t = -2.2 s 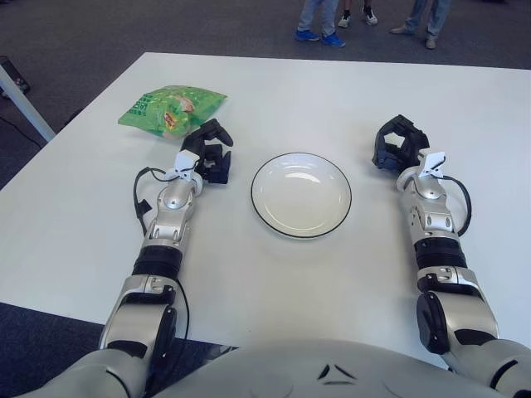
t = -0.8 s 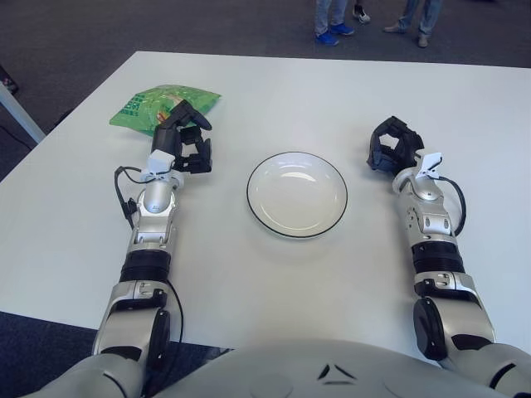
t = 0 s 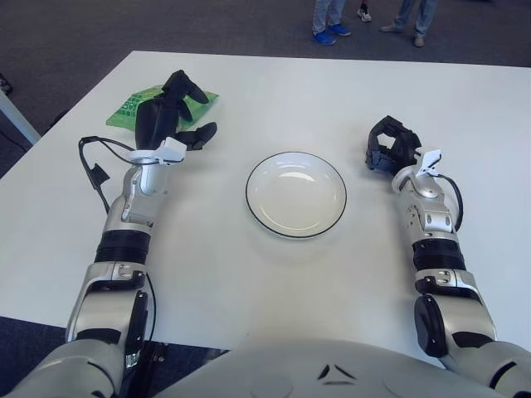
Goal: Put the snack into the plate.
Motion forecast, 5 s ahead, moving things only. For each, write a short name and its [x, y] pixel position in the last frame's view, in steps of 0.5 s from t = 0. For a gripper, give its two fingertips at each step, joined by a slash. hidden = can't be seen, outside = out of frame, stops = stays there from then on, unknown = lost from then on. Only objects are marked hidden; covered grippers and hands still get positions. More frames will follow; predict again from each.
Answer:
green chip bag: [162, 109] [162, 109] [162, 109] [162, 109] [162, 110] [166, 110] [169, 111] [176, 113] [187, 117] [199, 120] [214, 131]
left gripper: [215, 124]/[207, 102] [216, 109]/[203, 76] [205, 97]/[194, 52] [189, 102]/[179, 64] [183, 113]/[174, 73] [183, 120]/[176, 80] [184, 128]/[177, 86] [186, 135]/[184, 92] [192, 140]/[198, 97] [197, 145]/[213, 102] [202, 159]/[231, 116]

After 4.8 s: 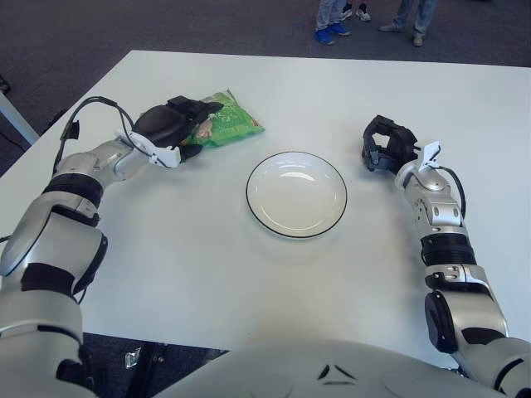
green chip bag: [206, 123] [218, 136] [218, 138] [217, 138] [218, 138] [218, 138] [218, 138] [218, 137] [218, 136] [218, 135] [215, 131]
left gripper: [201, 148]/[222, 105] [201, 163]/[232, 118] [204, 143]/[223, 88] [220, 113]/[220, 50] [239, 104]/[229, 42] [253, 115]/[243, 59] [258, 133]/[253, 80] [253, 144]/[246, 92] [246, 145]/[236, 92] [242, 145]/[231, 93] [238, 142]/[226, 99]

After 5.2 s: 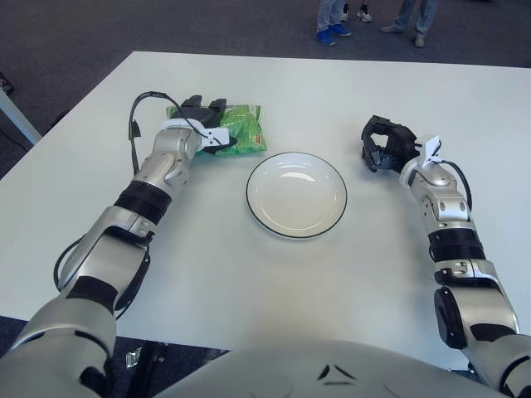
green chip bag: [214, 130] [214, 129] [214, 128] [214, 126] [213, 124] [214, 121] [221, 110] [240, 100] [265, 92] [285, 100] [301, 118]
left gripper: [236, 141]/[224, 101] [235, 137]/[224, 101] [233, 134]/[223, 101] [232, 130]/[224, 100] [229, 128]/[223, 97] [230, 125]/[226, 94] [231, 117]/[232, 84] [243, 108]/[249, 71] [262, 103]/[273, 60] [278, 110]/[295, 66] [293, 127]/[315, 84]

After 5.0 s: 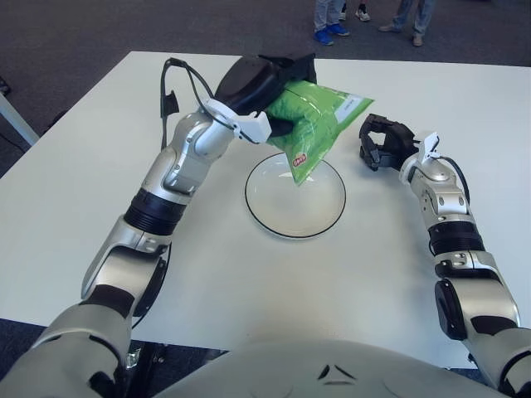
green chip bag: [301, 118] [308, 139] [305, 154] [303, 168] [300, 176] [299, 175] [304, 181] [307, 189] [306, 196] stops
white plate with dark rim: [296, 195] [296, 195] [296, 194] [296, 193] [294, 187] [293, 184] [297, 188] [300, 192] stops
left gripper: [293, 127]/[315, 84] [297, 147]/[323, 108] [296, 160]/[322, 124] [295, 173]/[321, 141] [293, 180]/[321, 151] [294, 179]/[321, 150] [295, 190]/[328, 156] [291, 203]/[338, 163] [278, 210]/[346, 160] [266, 203]/[343, 139] [259, 184]/[333, 103]

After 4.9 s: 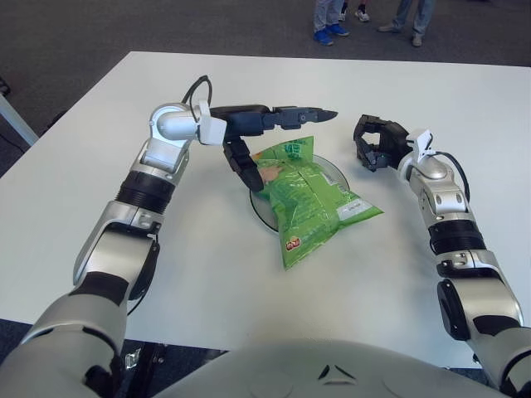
left gripper: [261, 190]/[337, 114] [252, 166]/[318, 72] [244, 149]/[282, 53] [230, 130]/[238, 60] [226, 117]/[215, 88] [220, 142]/[211, 118] [217, 158]/[213, 135] [217, 164]/[217, 141] [220, 164]/[221, 143] [220, 157]/[222, 141] [220, 148]/[224, 138]
right gripper: [366, 164]/[355, 143] [367, 164]/[355, 143] [367, 164]/[355, 143] [368, 163]/[355, 143] [368, 163]/[356, 143] [368, 163]/[356, 143] [370, 162]/[359, 142] [371, 160]/[370, 141] [376, 153]/[381, 136] [381, 152]/[388, 136] [385, 152]/[393, 137]

